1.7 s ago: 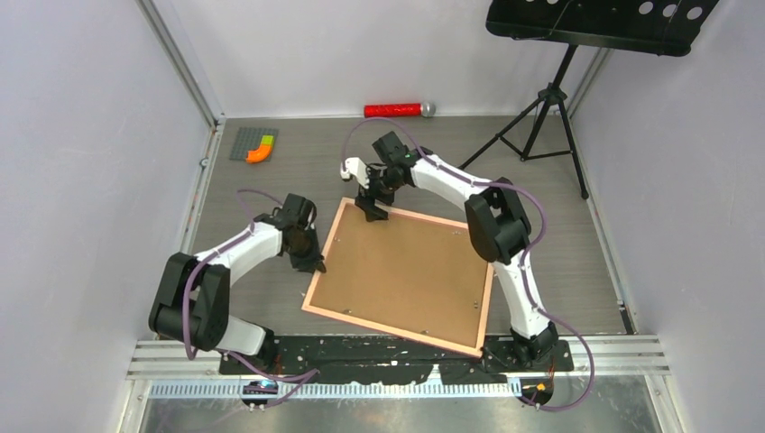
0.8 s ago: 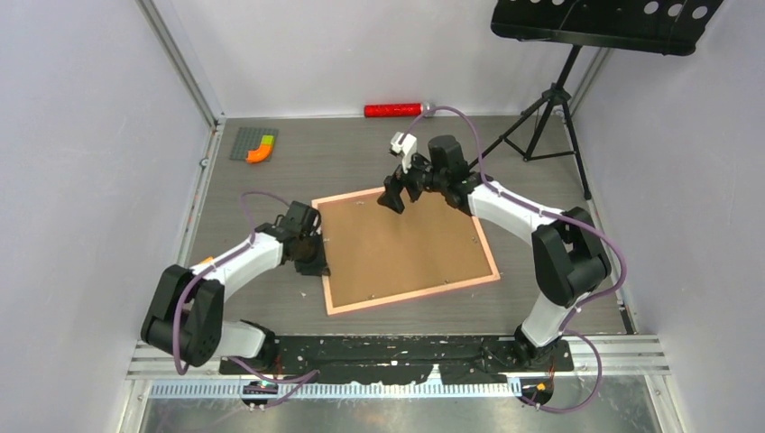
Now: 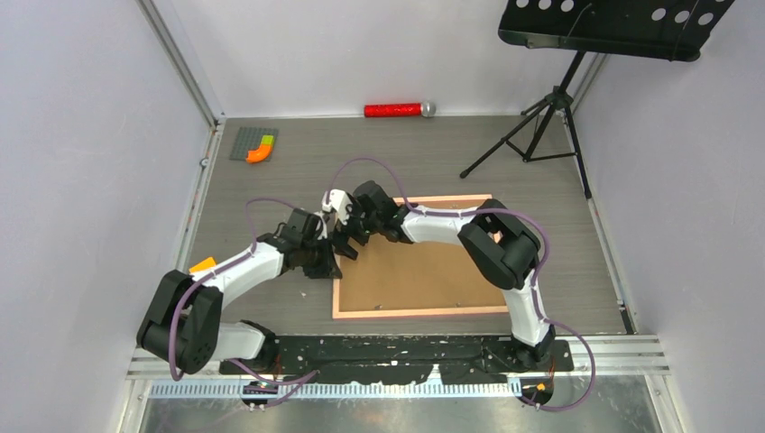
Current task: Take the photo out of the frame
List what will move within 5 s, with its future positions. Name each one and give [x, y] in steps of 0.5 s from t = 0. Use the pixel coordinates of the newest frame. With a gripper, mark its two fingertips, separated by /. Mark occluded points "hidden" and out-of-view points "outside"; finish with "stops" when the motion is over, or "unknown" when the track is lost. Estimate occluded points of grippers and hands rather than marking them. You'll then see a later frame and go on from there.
pink picture frame: [417, 256] [417, 256] [417, 256] [417, 256] [419, 256] [421, 256] [413, 241] [405, 225] stops
brown backing board: [417, 256] [417, 256] [417, 256] [417, 256] [419, 256] [421, 256] [413, 241] [405, 225] stops
robot's left gripper: [338, 275]/[340, 275] [338, 275]/[340, 275] [338, 275]/[340, 275] [338, 275]/[340, 275] [341, 275]/[343, 275] [341, 276]/[343, 275] [335, 274]/[337, 274] [312, 218]/[334, 212] [299, 225]/[329, 215] [305, 271]/[331, 257] [329, 267]/[350, 250]
robot's right gripper: [336, 252]/[346, 225] [347, 253]/[352, 225] [343, 253]/[348, 226] [343, 235]/[347, 229] [350, 224]/[364, 214] [371, 213]/[395, 203] [387, 207]/[416, 195] [388, 244]/[408, 216] [393, 290]/[401, 262] [395, 274]/[396, 271] [380, 273]/[382, 268]

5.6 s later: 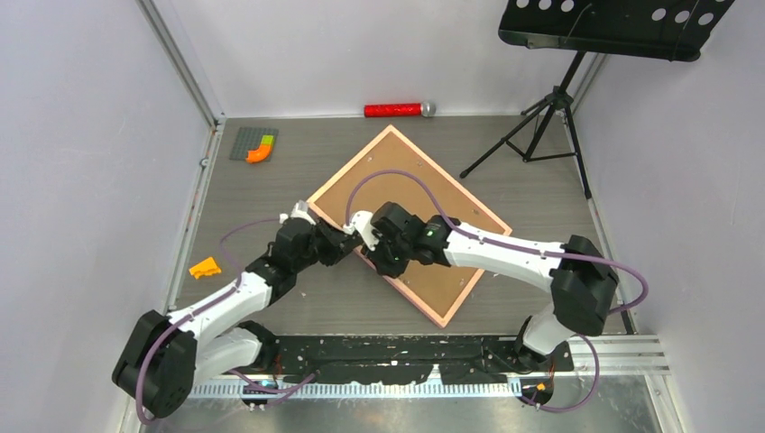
pink picture frame: [412, 221] [403, 224] [393, 224] [403, 223] [441, 209] [469, 207] [476, 207] stops
brown backing board: [412, 221] [403, 224] [393, 224] [403, 222] hidden [480, 209] [480, 207] [482, 205] [484, 205] [484, 205] hidden
robot's left gripper: [358, 242]/[360, 239] [345, 239]/[348, 234] [336, 243]/[339, 238] [321, 251]/[340, 221] [270, 235]/[284, 213] [293, 235]/[318, 212] [359, 213]/[383, 196] [411, 170]/[429, 155] [429, 151]/[440, 142] [428, 151]/[437, 144] [426, 153]/[435, 146]
robot's right gripper: [379, 272]/[382, 267] [360, 273]/[372, 238] [370, 268]/[378, 242] [380, 253]/[387, 233] [417, 183]/[437, 171] [445, 205]/[448, 205] [458, 198]/[462, 198] [461, 189]/[465, 189] [463, 185]/[468, 185] [458, 195]/[487, 176] [473, 201]/[479, 194]

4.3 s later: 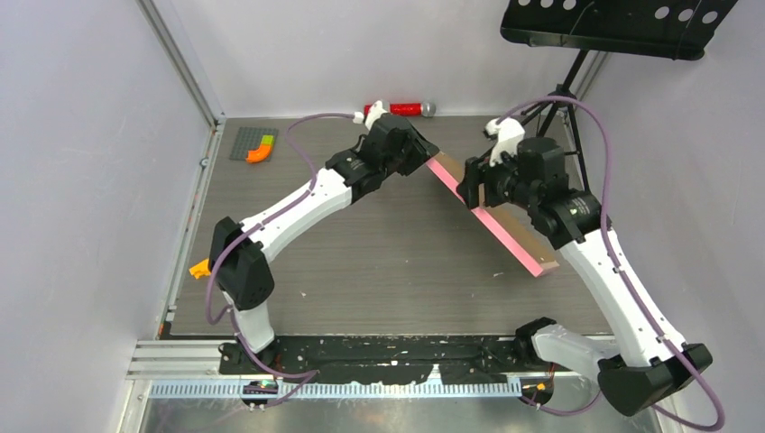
pink picture frame: [479, 205] [477, 204] [472, 202] [445, 194] [431, 210] [417, 226] [412, 235] [410, 236] [406, 237] [381, 231] [336, 231]
brown backing board: [484, 205] hidden hidden [472, 215] [464, 226] [456, 238] [452, 243] stops
colourful printed photo: hidden hidden hidden [444, 203] [431, 217] [418, 231] [411, 241] [409, 245] stops
robot's left gripper: [426, 154]/[435, 146] [427, 152]/[436, 145] [395, 158]/[428, 140] [301, 166]/[333, 147] [307, 194]/[340, 178] [313, 213]/[347, 199] [309, 240]/[343, 229] [318, 256]/[351, 247] [321, 257]/[353, 249] [308, 245]/[340, 234] [274, 259]/[306, 245]
robot's right gripper: [458, 189]/[484, 178] [471, 203]/[487, 188] [469, 201]/[476, 194] [443, 187]/[451, 181] [456, 190]/[464, 189] [453, 211]/[458, 213] [450, 214]/[457, 216] [465, 229]/[482, 230] [463, 235]/[467, 234] [445, 221]/[452, 220] [380, 227]/[386, 226]

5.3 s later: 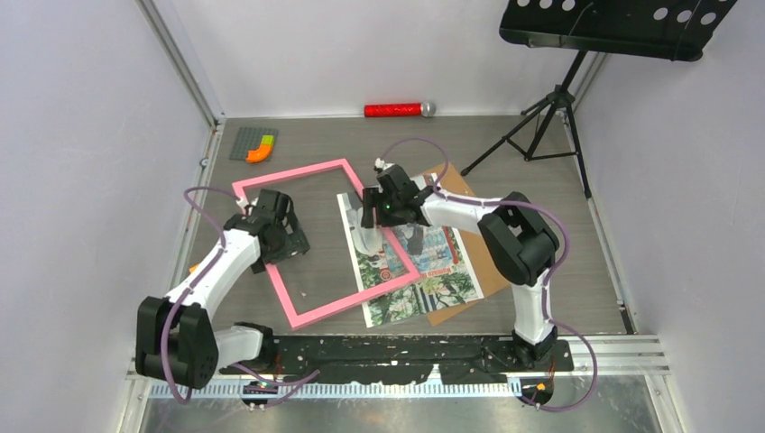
pink picture frame: [323, 237] [346, 238] [351, 242] [353, 243] [342, 242] [326, 237] stops
brown backing board: [452, 243] [452, 243] [452, 243] [452, 243] [450, 243] [445, 244] [445, 244] [445, 244] [445, 244] [439, 241] [426, 236]
robot's left gripper: [270, 266]/[302, 251] [285, 254]/[315, 239] [333, 248]/[363, 241] [346, 251]/[377, 247] [343, 256]/[373, 251] [338, 258]/[369, 253] [342, 259]/[372, 252] [350, 254]/[378, 247] [352, 252]/[380, 245] [353, 252]/[381, 244] [359, 251]/[385, 242]
robot's right gripper: [361, 226]/[382, 223] [411, 201]/[441, 202] [456, 235]/[487, 242] [455, 262]/[486, 272] [436, 270]/[462, 278] [416, 269]/[440, 274] [447, 259]/[473, 266] [432, 262]/[456, 269] [434, 259]/[459, 266] [434, 271]/[461, 274] [416, 258]/[438, 263]

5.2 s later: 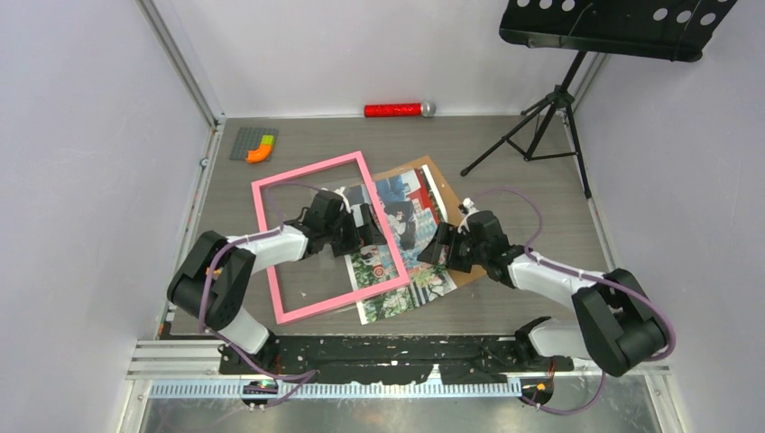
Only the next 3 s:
colourful printed photo: [396, 244] [393, 243] [392, 243] [412, 220] [448, 191] [487, 218] [526, 245]
robot's left gripper: [359, 251]/[385, 242] [359, 251]/[385, 242] [359, 251]/[385, 242] [350, 254]/[378, 246] [341, 250]/[371, 243] [349, 244]/[378, 237] [342, 235]/[372, 228]
robot's right gripper: [418, 258]/[439, 264] [415, 248]/[426, 255] [423, 233]/[429, 238] [439, 225]/[439, 225] [465, 175]/[466, 175] [547, 219]/[549, 219] [581, 254]/[608, 278]

